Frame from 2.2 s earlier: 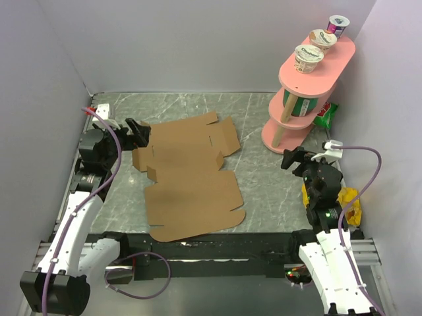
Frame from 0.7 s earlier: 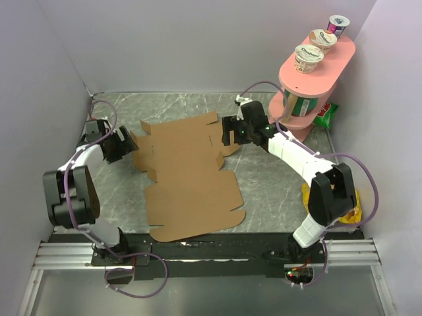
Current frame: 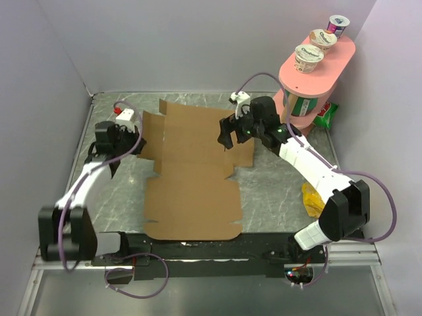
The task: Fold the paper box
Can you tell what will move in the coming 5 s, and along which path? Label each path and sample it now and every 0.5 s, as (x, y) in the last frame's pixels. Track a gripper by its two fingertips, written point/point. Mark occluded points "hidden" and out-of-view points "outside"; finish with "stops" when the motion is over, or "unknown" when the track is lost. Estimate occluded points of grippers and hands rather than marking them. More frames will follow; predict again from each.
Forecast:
brown cardboard box: (194, 170) (194, 175) (196, 179) (195, 181) (194, 185) (196, 184) (198, 185) (199, 186) (198, 187) (198, 189) (199, 192)
robot's left gripper: (145, 141)/(145, 141) (147, 141)/(147, 141) (152, 143)/(152, 143) (153, 142)/(153, 142) (148, 139)/(164, 150) (139, 120)/(156, 136) (162, 108)/(172, 121) (178, 114)/(184, 122) (194, 119)/(196, 122) (191, 119)/(195, 120) (190, 126)/(194, 126)
robot's right gripper: (219, 139)/(235, 129) (219, 111)/(232, 90) (219, 122)/(229, 105) (217, 129)/(221, 122) (218, 137)/(218, 137) (218, 136)/(218, 136) (219, 137)/(219, 137) (222, 137)/(222, 137) (220, 139)/(220, 139) stops

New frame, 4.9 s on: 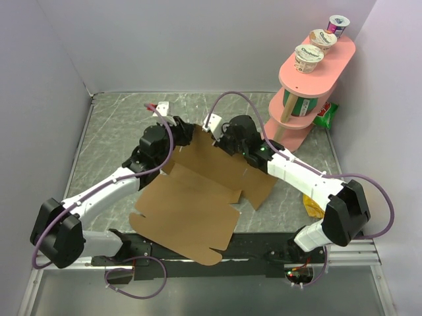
brown cardboard box: (199, 191) (195, 194) (195, 191) (197, 188) (198, 191) (198, 196) (199, 200) (201, 202) (203, 203) (204, 204) (206, 205)
robot's left gripper: (190, 125)/(195, 125) (189, 128)/(195, 125) (164, 149)/(181, 146) (155, 168)/(169, 164) (167, 172)/(174, 170) (163, 167)/(172, 166) (148, 168)/(158, 166) (127, 152)/(139, 148) (136, 149)/(145, 147) (164, 153)/(172, 155) (162, 163)/(172, 165)
robot's right gripper: (220, 140)/(220, 140) (219, 143)/(219, 143) (220, 134)/(220, 134) (219, 133)/(219, 133) (211, 140)/(211, 140) (205, 151)/(205, 151) (205, 155)/(205, 155) (208, 154)/(208, 154) (208, 154)/(208, 154) (209, 152)/(209, 152) (211, 152)/(211, 152)

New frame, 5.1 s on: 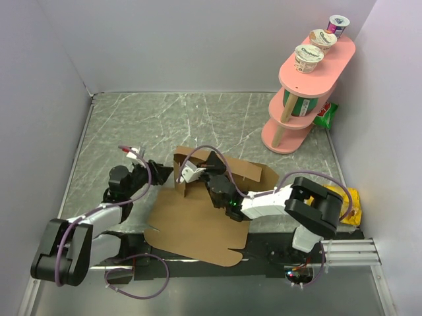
robot's left gripper: (163, 165)/(173, 168) (167, 171)/(177, 177) (174, 167)/(183, 174) (178, 161)/(186, 166) (182, 159)/(183, 160) (183, 159)/(183, 159) (189, 162)/(189, 162) (189, 162)/(189, 162) (183, 162)/(183, 162) (174, 168)/(185, 171) (176, 173)/(183, 175)
robot's right gripper: (212, 152)/(212, 152) (211, 154)/(211, 154) (211, 155)/(211, 155) (212, 155)/(212, 155) (215, 155)/(215, 155) (216, 155)/(216, 155) (218, 164)/(223, 159) (216, 183)/(222, 174) (226, 187)/(242, 176) (225, 162)/(246, 154) (211, 152)/(224, 147)

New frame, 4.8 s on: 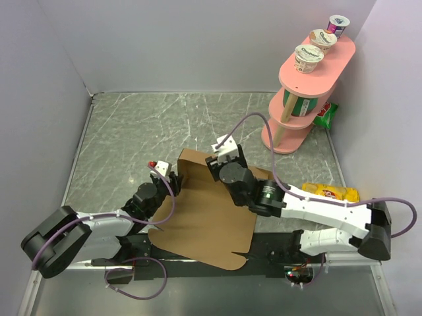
robot's left gripper: (174, 172)/(182, 174) (177, 172)/(183, 175) (176, 171)/(182, 173) (175, 168)/(181, 171) (164, 145)/(171, 145) (175, 151)/(181, 152) (177, 153)/(182, 153) (176, 153)/(180, 154) (178, 153)/(182, 154) stops
robot's right gripper: (215, 158)/(230, 152) (197, 140)/(206, 136) (196, 143)/(204, 140) (197, 146)/(205, 144) (197, 146)/(205, 144) (197, 147)/(205, 144) (197, 147)/(205, 144) (197, 147)/(205, 145) (198, 147)/(206, 145) (199, 148)/(207, 145) (197, 148)/(213, 142)

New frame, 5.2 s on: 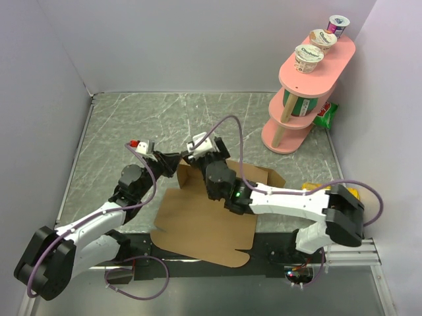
robot's left gripper: (179, 155)/(181, 156) (179, 156)/(181, 157) (179, 156)/(182, 156) (182, 155)/(184, 156) (182, 154)/(184, 155) (176, 155)/(186, 157) (180, 158)/(184, 159) (181, 158)/(183, 159) (182, 158)/(184, 159) (171, 158)/(184, 159) (161, 176)/(175, 178)
robot's right gripper: (195, 144)/(215, 136) (186, 151)/(203, 139) (192, 152)/(203, 139) (193, 167)/(203, 150) (197, 171)/(206, 153) (199, 170)/(206, 156) (198, 169)/(204, 156) (198, 169)/(204, 156) (198, 168)/(205, 155) (199, 168)/(206, 154) (202, 164)/(210, 151)

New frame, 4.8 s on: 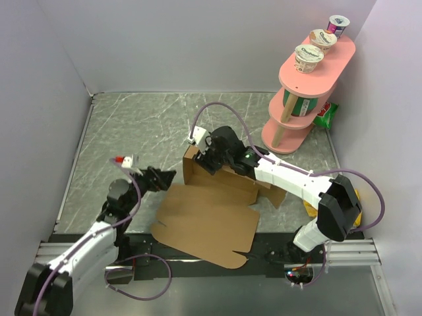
brown cardboard box: (214, 206) (214, 206) (211, 201) (208, 196) (205, 196) (203, 197) (204, 196) (204, 196) (206, 196) stops
robot's left gripper: (159, 169)/(175, 171) (171, 169)/(184, 173) (184, 165)/(192, 167) (176, 162)/(177, 162) (170, 166)/(171, 166) (170, 165)/(171, 166) (170, 165)/(171, 165) (171, 165)/(172, 165) (172, 165)/(173, 165) (174, 166)/(175, 166) (175, 166)/(176, 166)
robot's right gripper: (202, 164)/(210, 151) (201, 164)/(208, 150) (198, 164)/(210, 148) (221, 144)/(243, 136) (231, 150)/(250, 152) (228, 156)/(246, 160) (228, 158)/(245, 162) (228, 155)/(243, 160) (229, 154)/(238, 159) (232, 155)/(235, 157) (232, 153)/(238, 157)

